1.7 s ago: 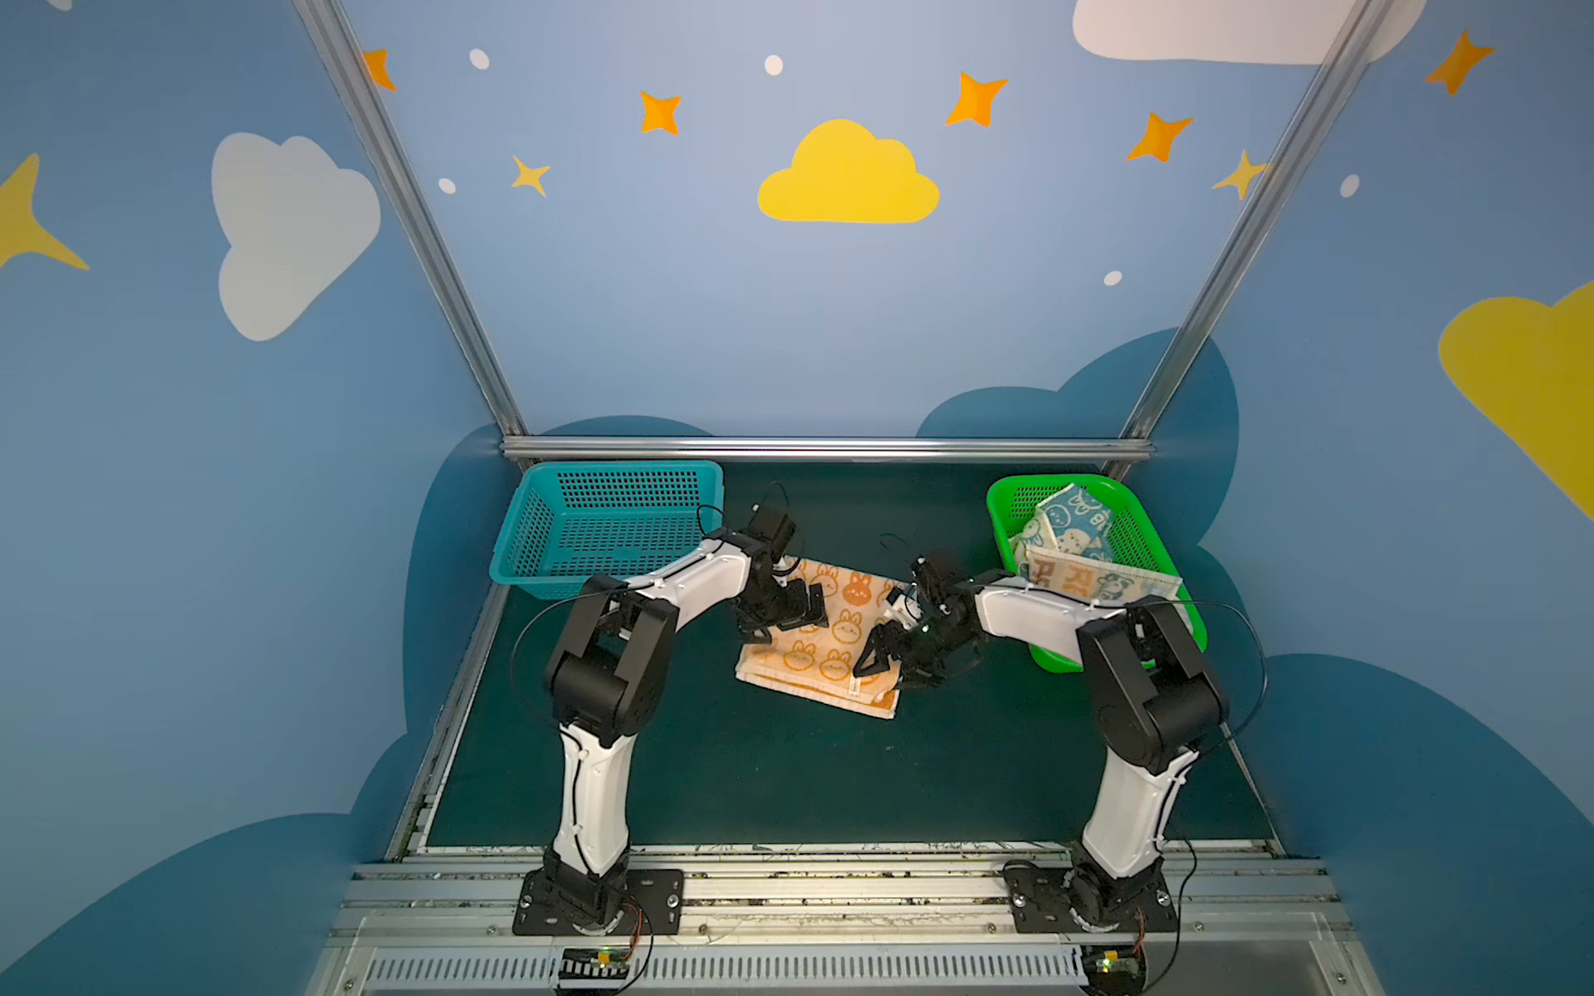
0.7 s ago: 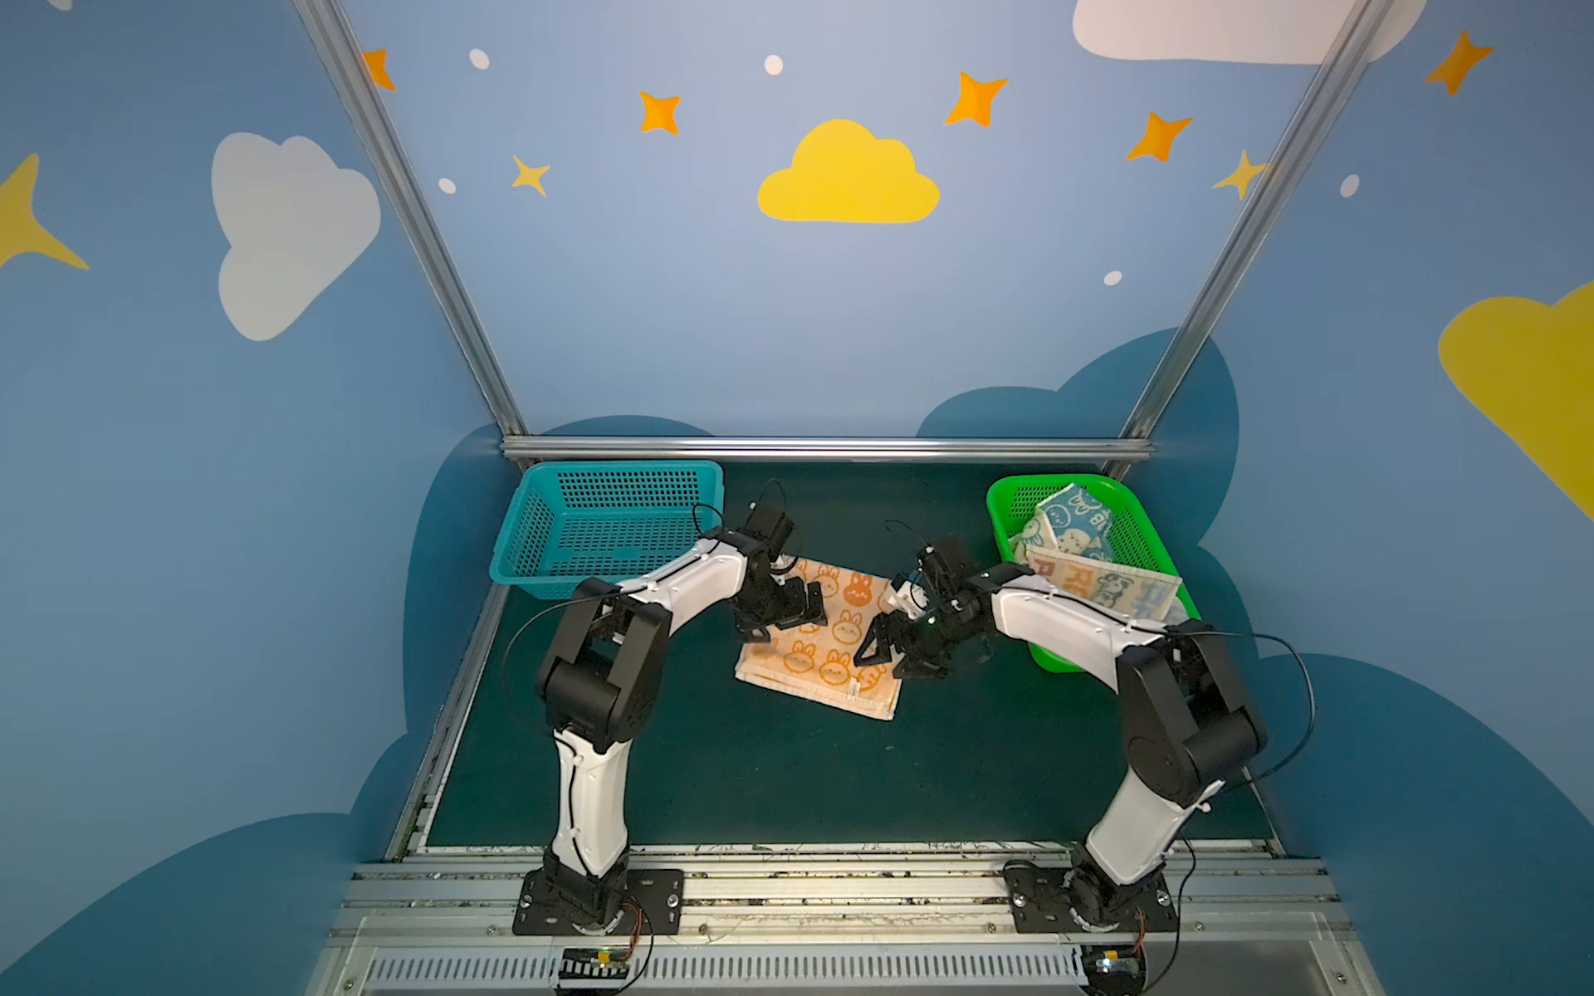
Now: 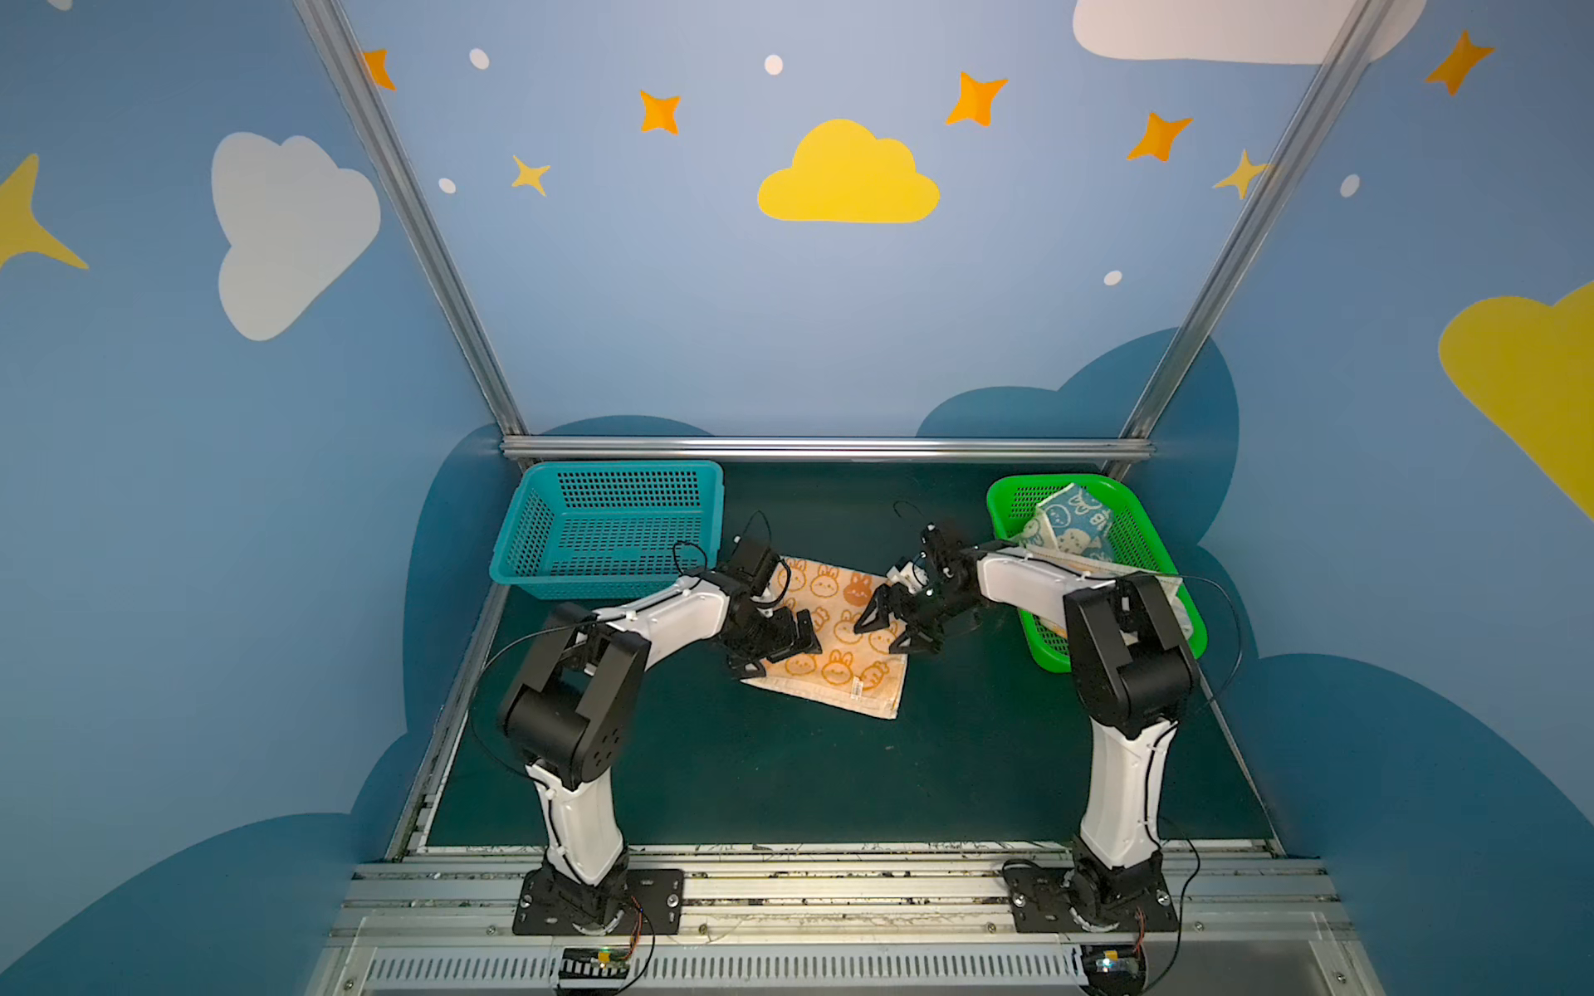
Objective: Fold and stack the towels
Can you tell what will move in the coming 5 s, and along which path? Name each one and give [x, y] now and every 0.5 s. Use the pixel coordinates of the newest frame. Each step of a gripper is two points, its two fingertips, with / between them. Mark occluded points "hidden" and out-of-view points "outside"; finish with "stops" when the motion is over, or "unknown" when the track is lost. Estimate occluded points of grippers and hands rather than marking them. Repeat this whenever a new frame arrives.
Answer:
left gripper: [757, 677]/[819, 650] [764, 627]/[826, 604] [770, 590]/[833, 570] [773, 603]/[836, 584] [776, 615]/[839, 597] [779, 623]/[839, 608] [775, 598]/[827, 592] [773, 604]/[814, 602] [770, 596]/[802, 595] [770, 592]/[789, 589] [770, 590]/[779, 588]
right gripper: [854, 627]/[892, 652] [869, 589]/[910, 611] [881, 559]/[923, 579] [879, 563]/[919, 584] [877, 567]/[915, 589] [885, 575]/[928, 595] [900, 567]/[941, 576] [904, 577]/[929, 581] [907, 584]/[920, 585] stops

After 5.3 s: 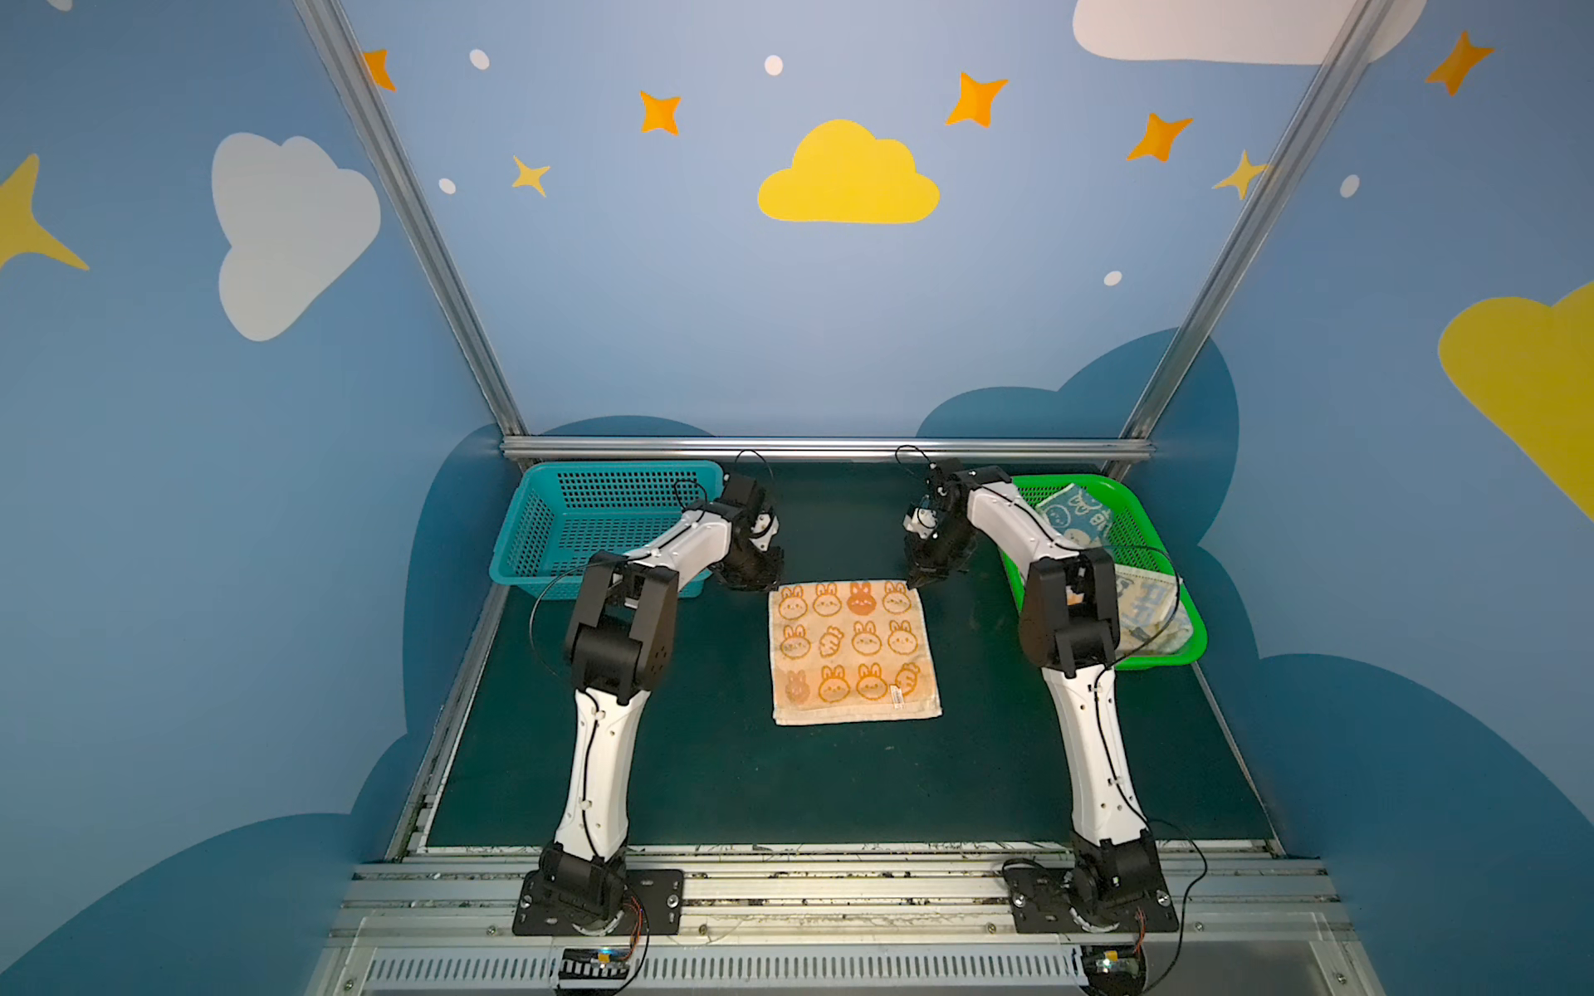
left gripper: [770, 590]/[777, 588] [770, 590]/[777, 588] [768, 580]/[775, 577] [763, 584]/[771, 581] [760, 621]/[768, 619] [761, 623]/[769, 621] [760, 605]/[768, 603] [754, 613]/[762, 611] [752, 622]/[762, 620] [745, 625]/[801, 614] [757, 667]/[822, 642]
right gripper: [907, 585]/[917, 585] [907, 585]/[917, 585] [909, 583]/[917, 585] [913, 589]/[921, 591] [918, 622]/[926, 625] [910, 627]/[918, 630] [906, 614]/[913, 617] [909, 621]/[916, 624] [906, 636]/[916, 639] [892, 611]/[939, 627] [857, 632]/[899, 660]

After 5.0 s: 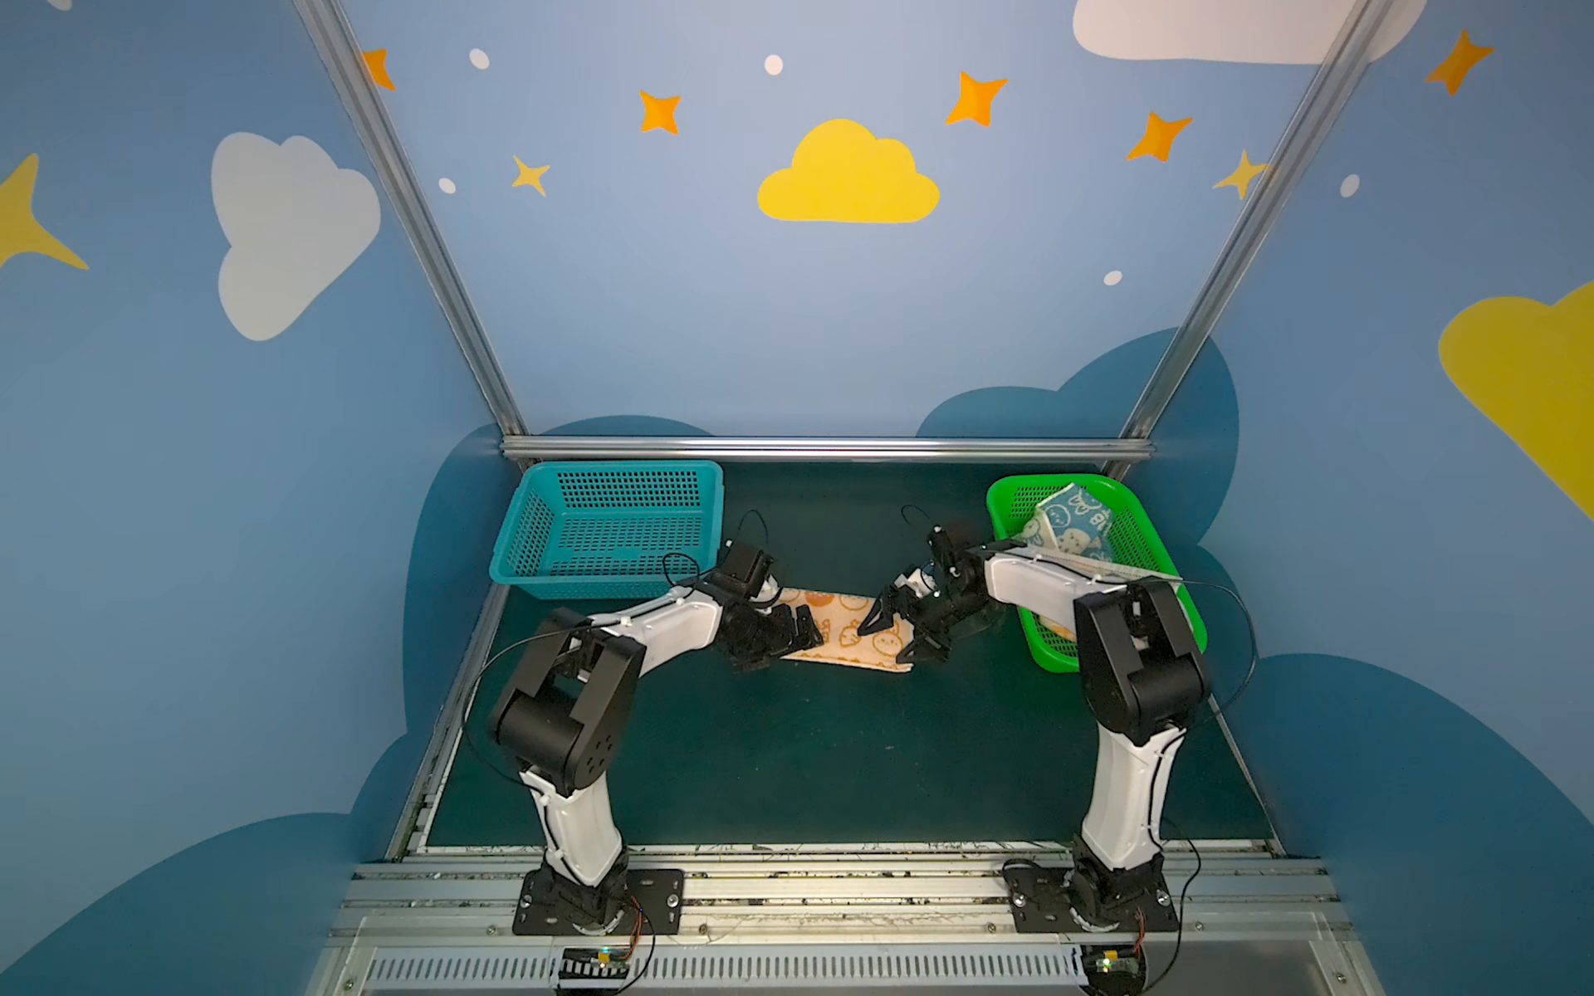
left gripper: [757, 667]/[822, 642] [760, 668]/[824, 643] [765, 615]/[824, 600] [764, 633]/[820, 622] [765, 630]/[819, 618] [781, 590]/[842, 570] [780, 615]/[842, 595] [775, 618]/[834, 598] [757, 620]/[817, 608] [765, 645]/[819, 630] [772, 640]/[802, 635]
right gripper: [857, 632]/[899, 660] [871, 630]/[914, 657] [893, 608]/[945, 622] [895, 622]/[947, 635] [884, 620]/[935, 637] [872, 570]/[913, 598] [864, 575]/[902, 605] [882, 573]/[914, 605] [904, 578]/[941, 610] [887, 618]/[934, 645] [872, 613]/[917, 637]

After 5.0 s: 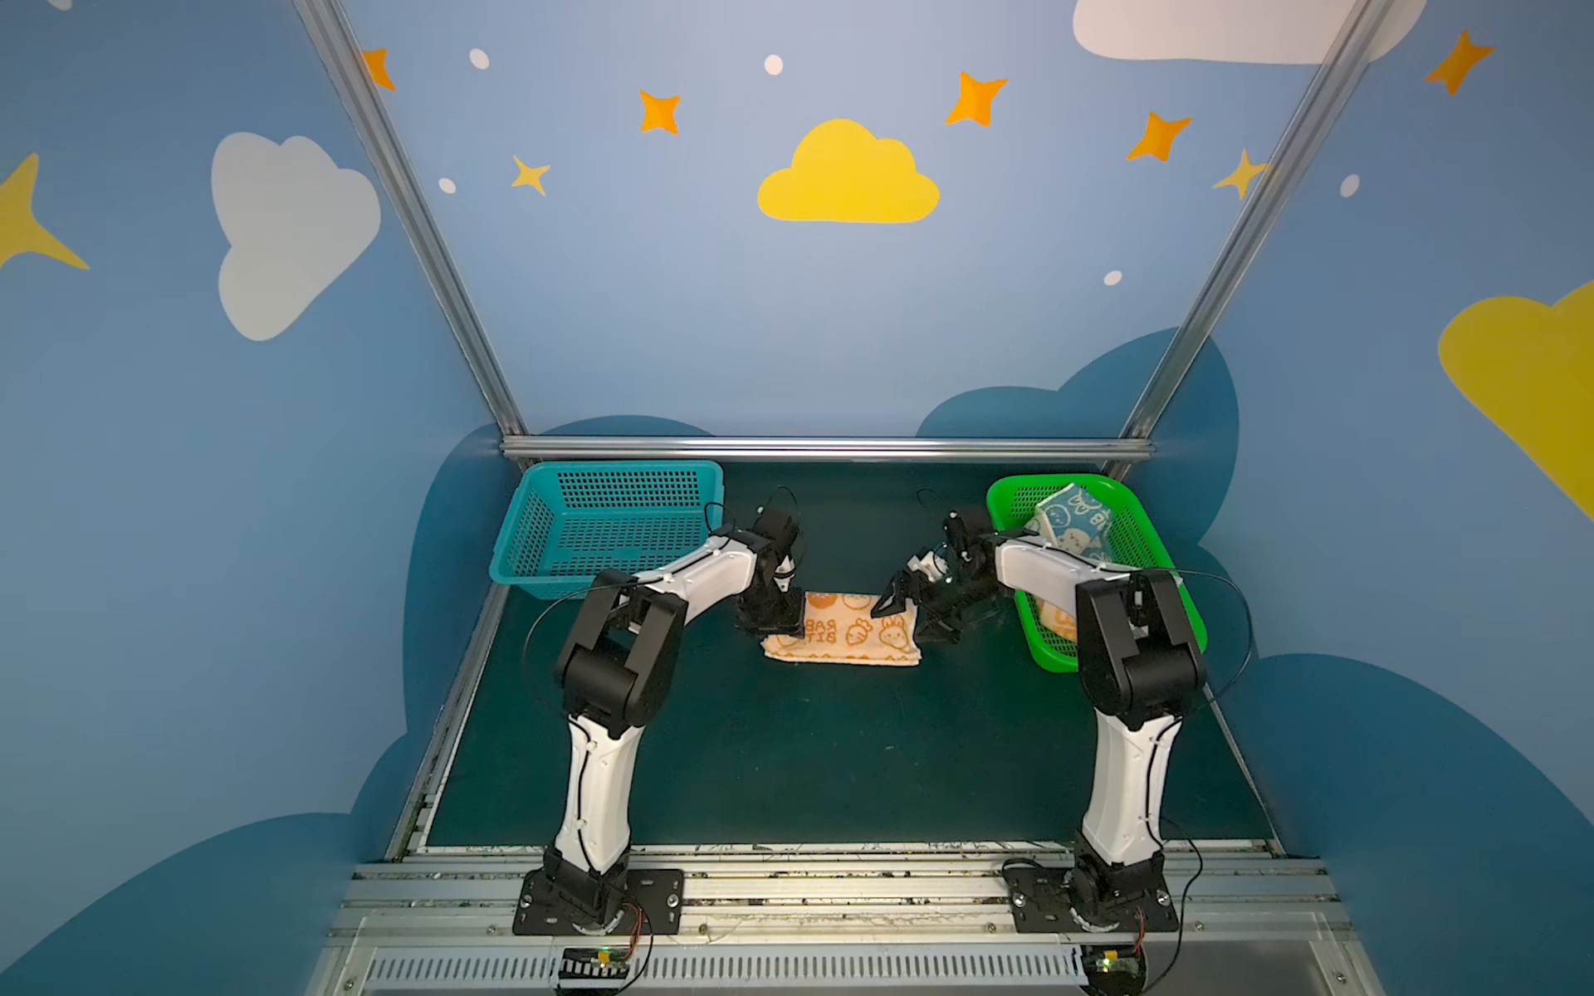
orange bunny-print towel: [842, 627] [839, 625] [775, 571] [707, 530] [691, 524] [662, 534] [638, 543] stops
left gripper: [772, 640]/[802, 635] [775, 625]/[790, 622] [743, 550]/[754, 548] [673, 513]/[683, 511] [648, 517]/[658, 515] [630, 528]/[640, 525] [615, 538]/[625, 535] [603, 542]/[622, 539] [603, 529]/[634, 526] [630, 500]/[669, 497] [763, 513]/[809, 510]
right gripper: [872, 613]/[917, 637] [869, 615]/[914, 637] [861, 588]/[906, 608] [822, 578]/[872, 593] [803, 565]/[853, 576] [791, 557]/[842, 564] [782, 553]/[834, 558] [781, 554]/[833, 559] [795, 549]/[847, 555] [834, 532]/[884, 541] [949, 540]/[999, 563]

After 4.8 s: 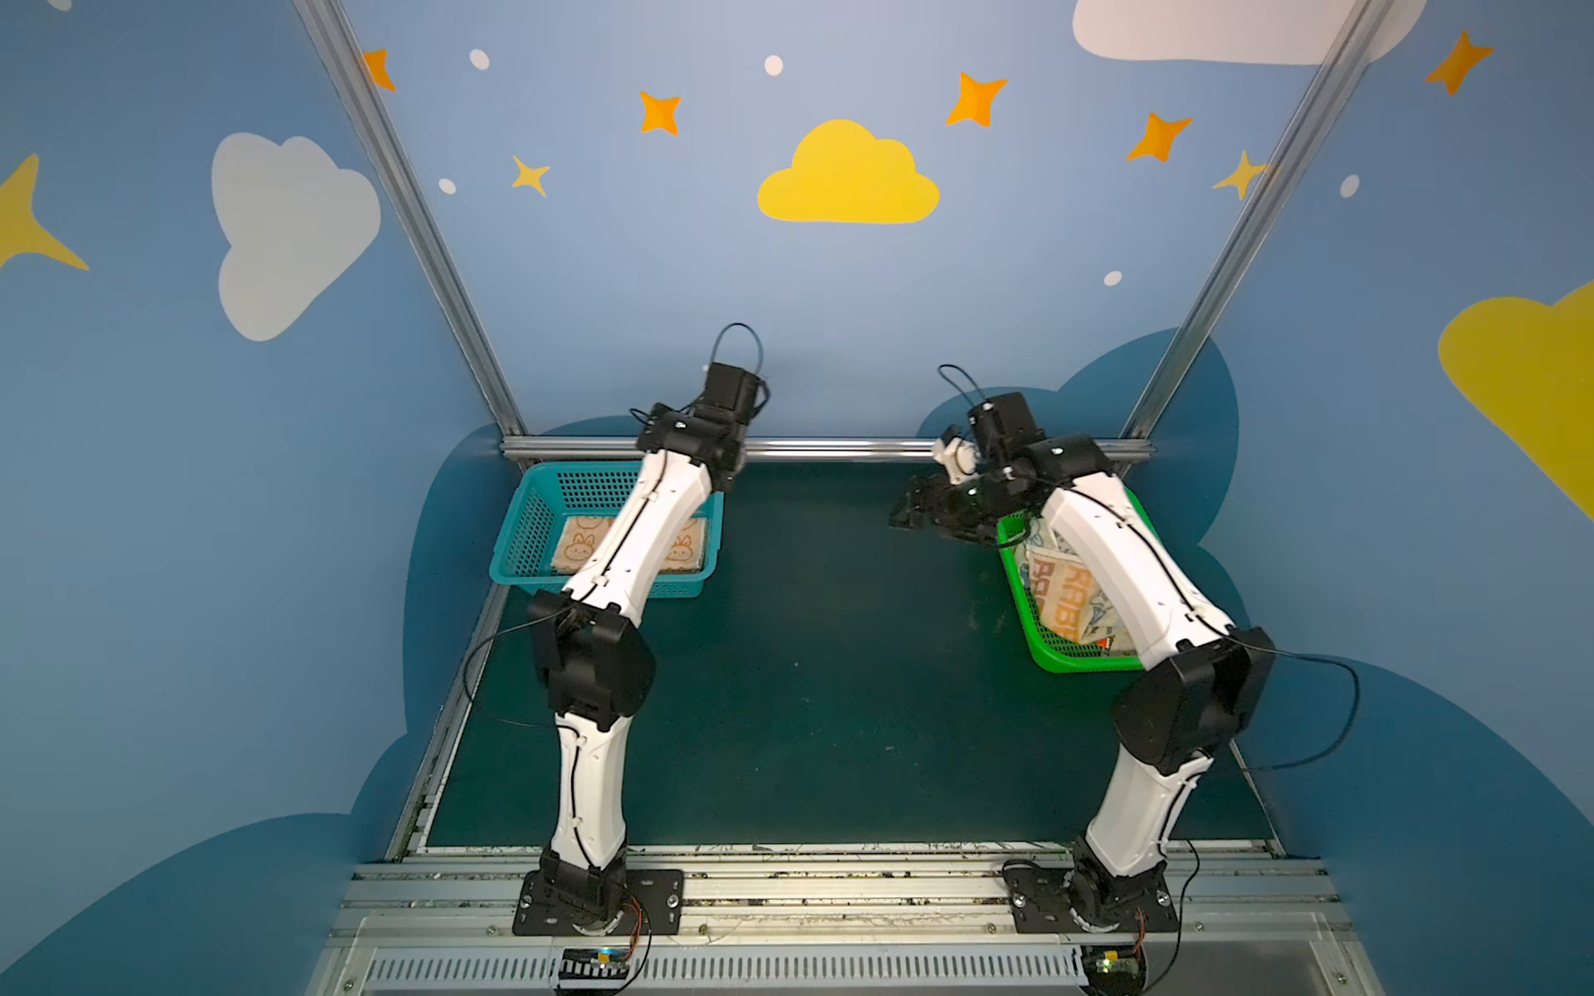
multicolour lettered towel: [1098, 598] [1098, 598] [1098, 598] [1098, 598] [1049, 571] [993, 561] [953, 576] [920, 571] [887, 567] [874, 565] [872, 561]
left gripper: [692, 493]/[737, 488] [871, 543]/[918, 542] [942, 599]/[990, 595] [951, 610]/[999, 605] [866, 600]/[913, 588] [790, 600]/[838, 583] [781, 615]/[830, 604] [803, 627]/[851, 626] [825, 640]/[871, 648] [852, 655]/[890, 665] [853, 659]/[881, 665]
right gripper: [892, 520]/[944, 533] [1037, 570]/[1083, 608] [1066, 586]/[1099, 624] [1076, 592]/[1092, 609] [996, 533]/[1005, 542] [904, 502]/[912, 509] [865, 523]/[877, 533] [878, 523]/[904, 539] [891, 523]/[931, 545] [912, 542]/[954, 568] [922, 564]/[962, 591]

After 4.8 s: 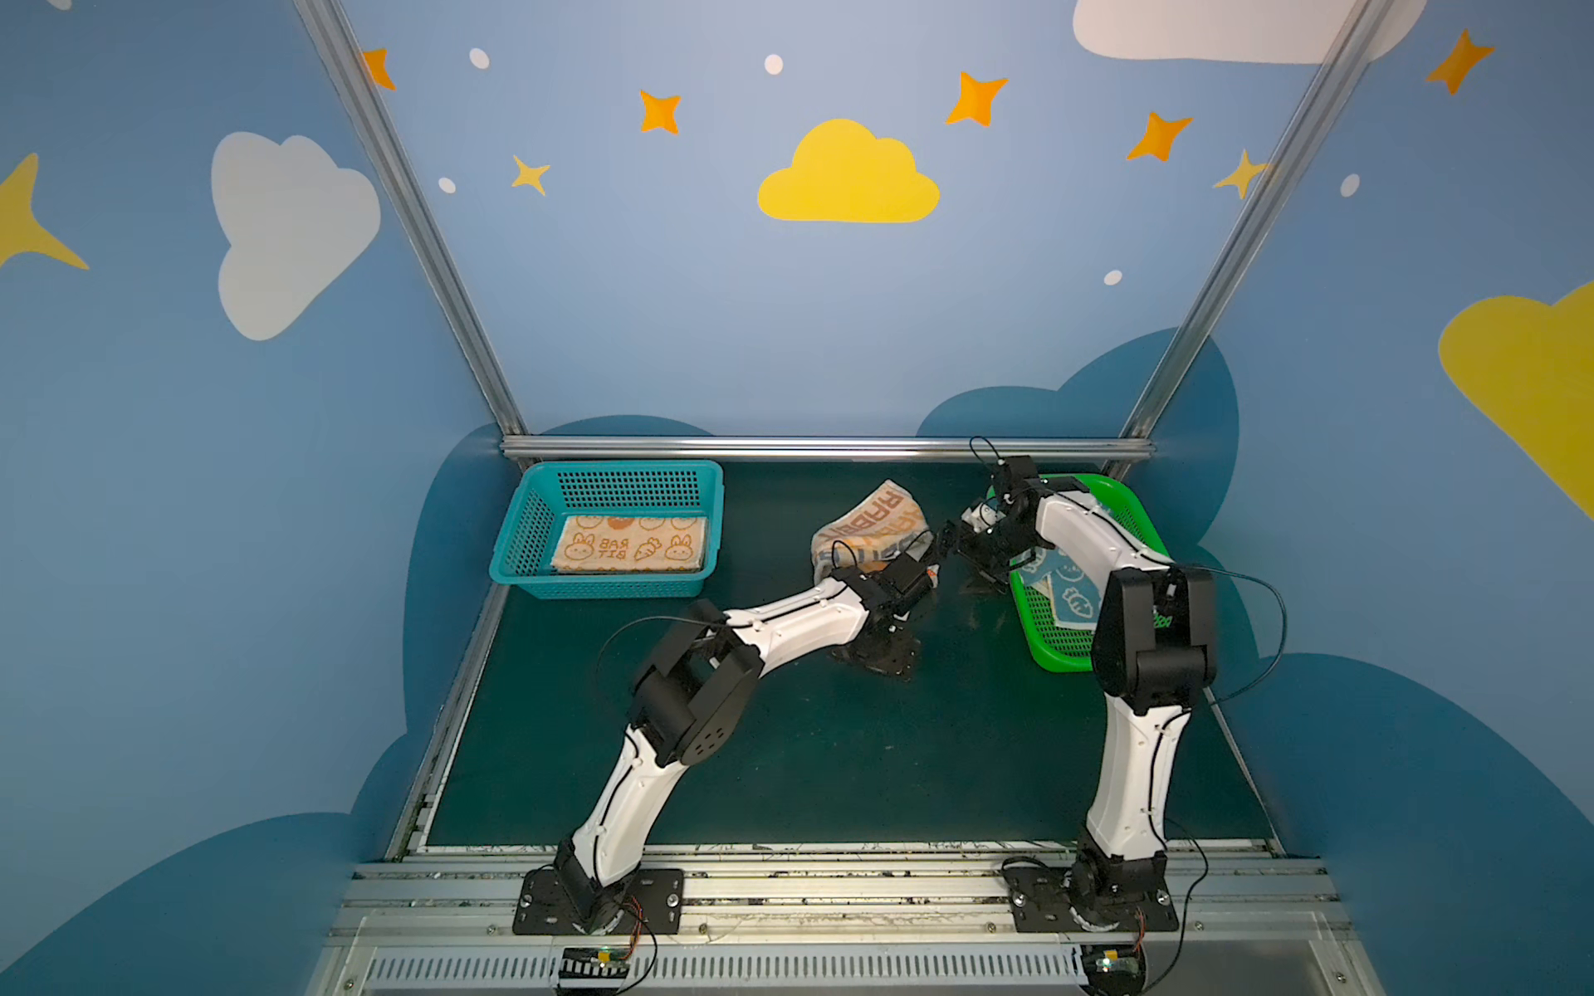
left gripper: [869, 665]/[902, 672] [828, 651]/[850, 654] [796, 640]/[811, 640] [806, 640]/[821, 640] [811, 631]/[826, 631] [807, 619]/[821, 618] [800, 602]/[811, 598] [787, 593]/[794, 588] [787, 585]/[794, 580] [789, 564]/[796, 557] [772, 583]/[779, 575]
right gripper: [927, 560]/[966, 588] [914, 570]/[955, 596] [897, 579]/[940, 604] [871, 585]/[914, 608] [880, 585]/[922, 609] [884, 593]/[924, 618] [871, 608]/[909, 629] [837, 635]/[872, 645] [822, 640]/[844, 642] [878, 572]/[885, 578] [887, 569]/[892, 577]

